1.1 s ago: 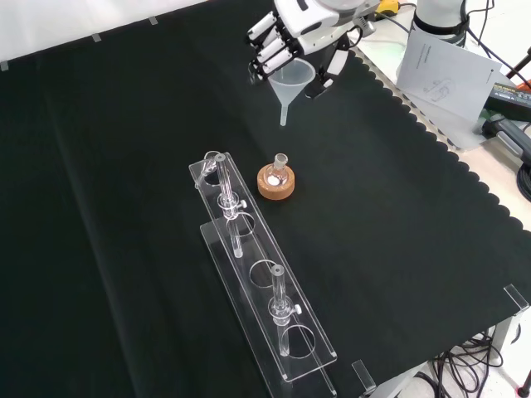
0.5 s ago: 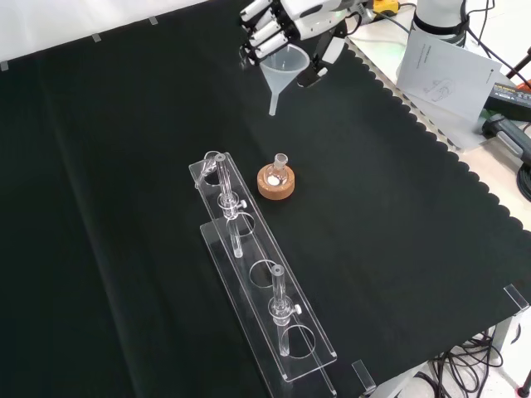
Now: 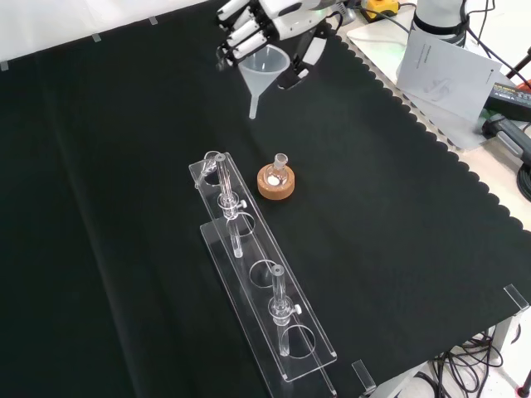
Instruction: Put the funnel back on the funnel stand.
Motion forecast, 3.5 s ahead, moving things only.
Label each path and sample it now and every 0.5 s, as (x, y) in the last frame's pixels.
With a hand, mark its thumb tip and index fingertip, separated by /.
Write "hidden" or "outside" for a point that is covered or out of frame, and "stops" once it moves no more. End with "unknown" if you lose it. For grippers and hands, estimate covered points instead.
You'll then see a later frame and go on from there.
translucent plastic funnel: (262, 74) (250, 76) (231, 96) (222, 121) (222, 130) (221, 140) (222, 150) (217, 162)
white five-fingered robot hand: (280, 87)/(221, 67) (268, 90)/(206, 71) (250, 110)/(187, 94) (243, 134)/(180, 124) (242, 143)/(180, 133) (242, 151)/(180, 143) (243, 160)/(182, 155) (258, 166)/(187, 161)

